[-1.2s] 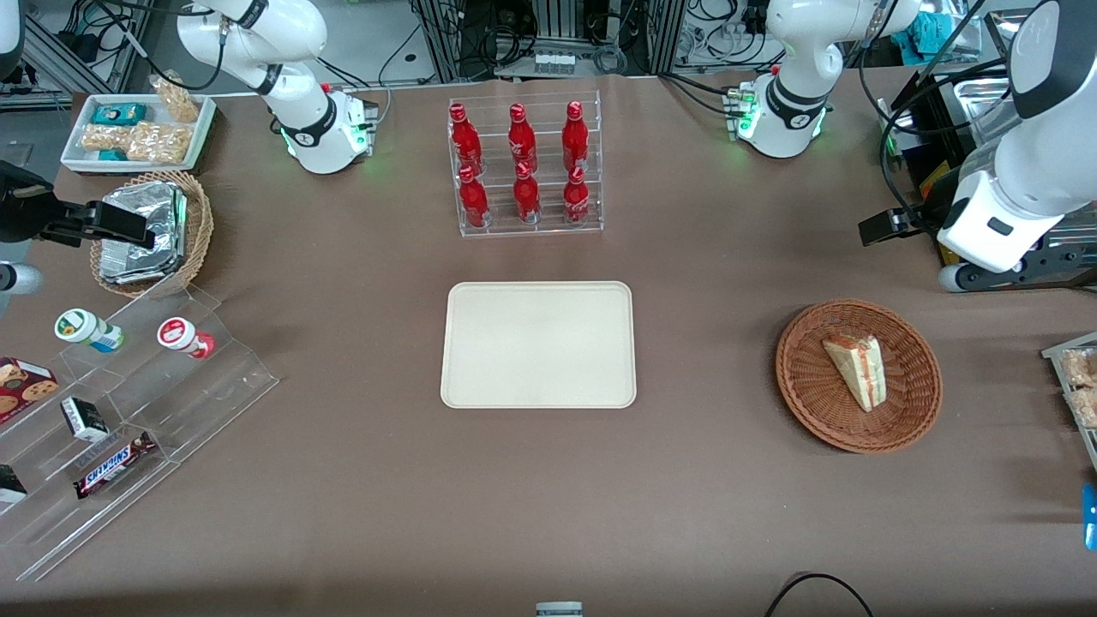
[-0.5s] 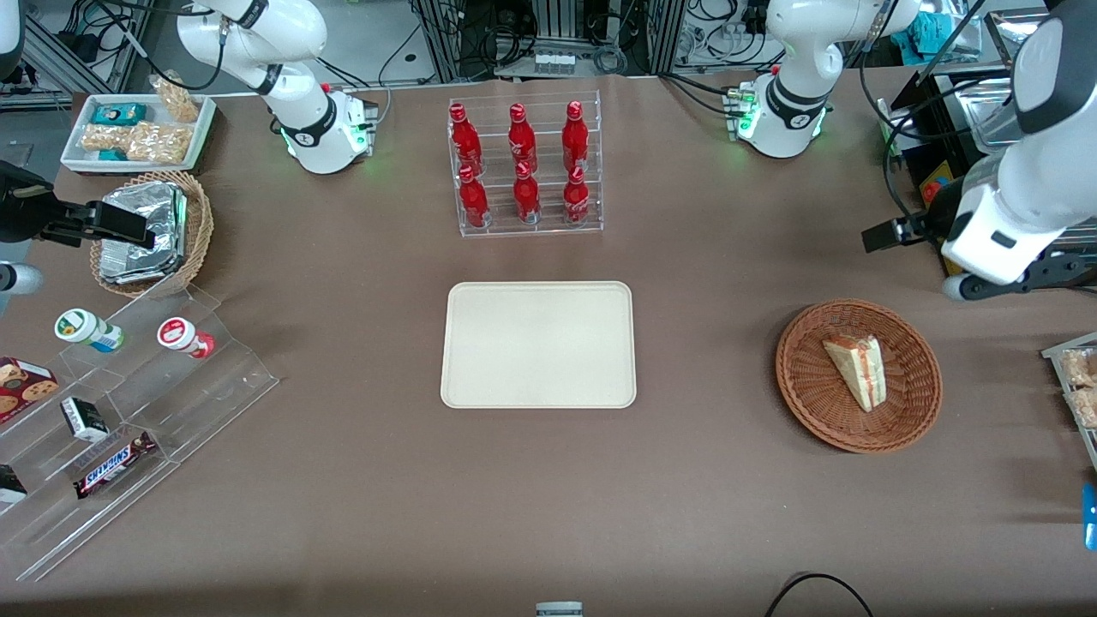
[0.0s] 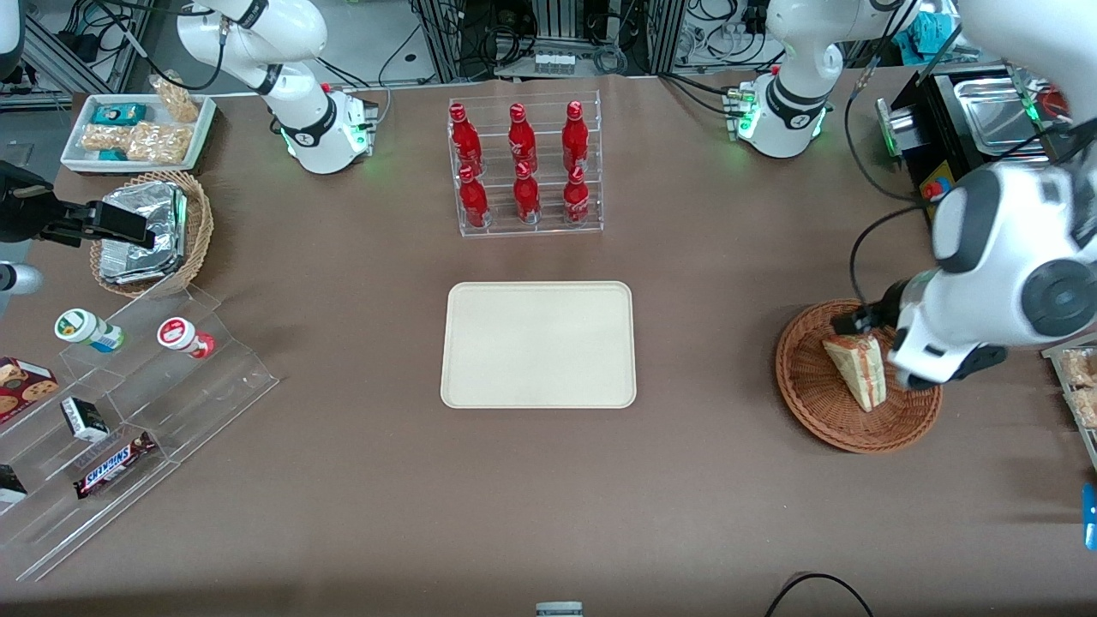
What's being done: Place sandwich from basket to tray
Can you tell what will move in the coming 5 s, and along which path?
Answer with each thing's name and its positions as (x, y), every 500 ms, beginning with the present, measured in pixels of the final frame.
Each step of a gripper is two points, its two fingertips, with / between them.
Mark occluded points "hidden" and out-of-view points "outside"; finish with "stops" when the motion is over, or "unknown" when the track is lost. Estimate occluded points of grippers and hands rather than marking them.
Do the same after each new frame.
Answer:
triangular sandwich: (859, 368) (859, 368) (859, 368) (859, 368) (859, 369) (827, 359) (750, 339) (646, 326) (572, 322) (549, 319) (548, 319)
gripper: (841, 318)/(895, 298) (830, 349)/(875, 328) (842, 356)/(884, 332) (838, 370)/(877, 346) (849, 364)/(864, 354) (849, 359)/(859, 354) (752, 317)/(764, 314) (625, 291)/(637, 291) (555, 297)/(567, 297) (545, 303)/(560, 303) (530, 310)/(573, 307)

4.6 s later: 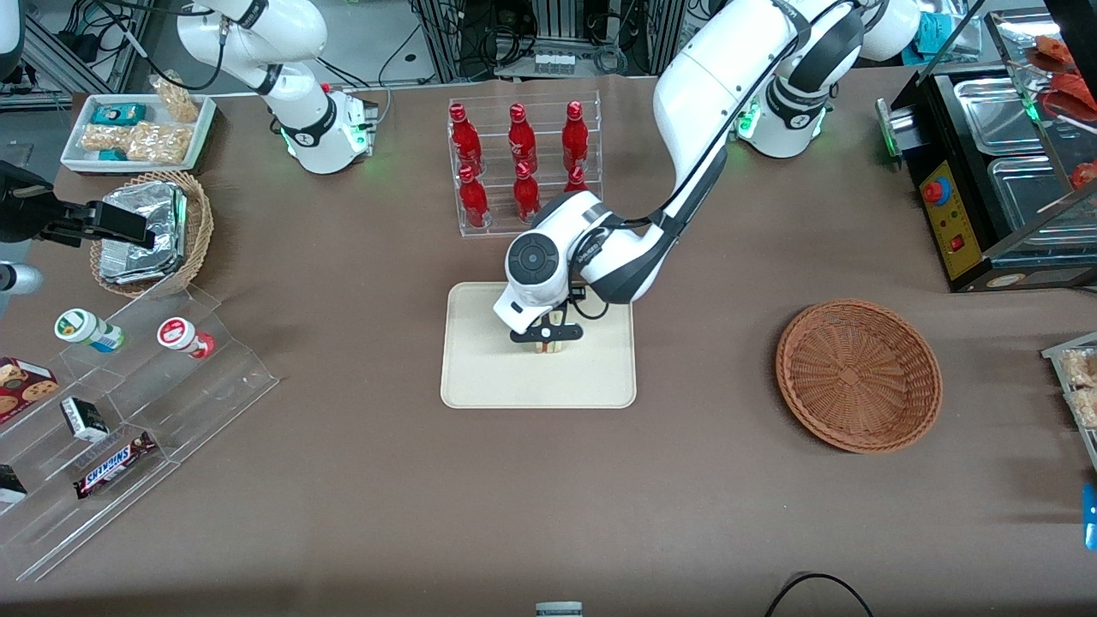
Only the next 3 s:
gripper: (542, 304)/(560, 302) (530, 311)/(574, 308) (546, 333)/(593, 327) (643, 341)/(697, 329) (789, 281)/(852, 273) (873, 224)/(941, 214) (915, 214)/(984, 202)

